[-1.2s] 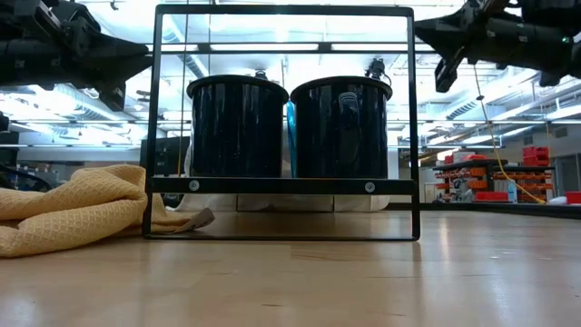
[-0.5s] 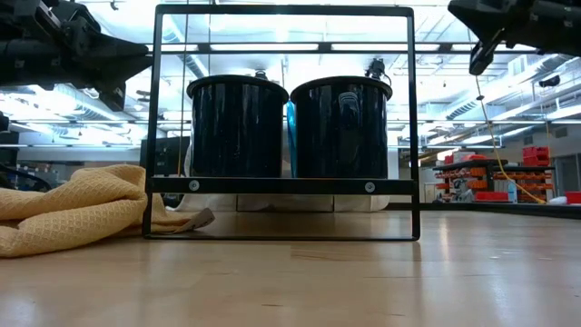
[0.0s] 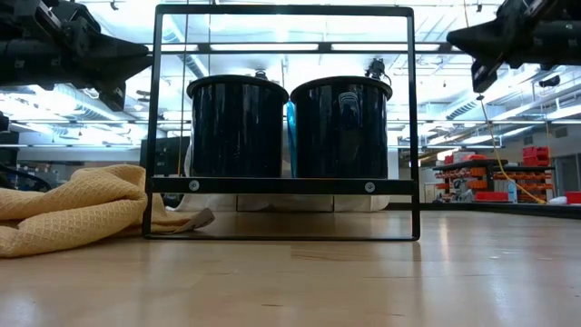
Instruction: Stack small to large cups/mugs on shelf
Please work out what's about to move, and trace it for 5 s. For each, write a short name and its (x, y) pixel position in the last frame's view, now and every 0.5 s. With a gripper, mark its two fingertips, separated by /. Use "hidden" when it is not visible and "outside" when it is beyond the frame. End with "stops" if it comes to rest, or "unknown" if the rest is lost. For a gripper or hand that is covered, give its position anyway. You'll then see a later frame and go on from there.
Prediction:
robot's left gripper: (153, 60)/(147, 52) (153, 61)/(147, 52) (153, 61)/(147, 52) (153, 60)/(147, 52) (153, 60)/(147, 52) (153, 58)/(147, 51) (153, 78)/(149, 75) (151, 78)/(151, 77) (152, 70)/(151, 68) stops
robot's right gripper: (445, 41)/(445, 42) (444, 60)/(444, 60) (444, 68)/(444, 68) (444, 67)/(444, 67) (446, 65)/(445, 65) (446, 90)/(446, 90) stops

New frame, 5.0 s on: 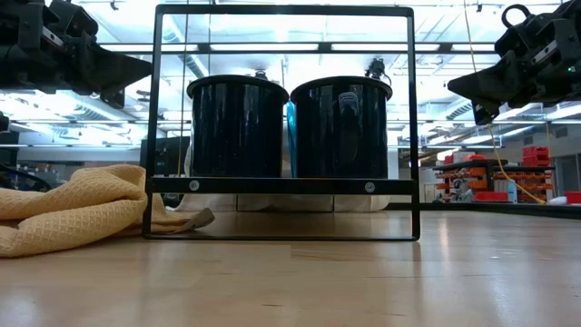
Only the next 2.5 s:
robot's left gripper: (152, 71)/(151, 69) (153, 71)/(151, 69) (135, 57)/(133, 55) stops

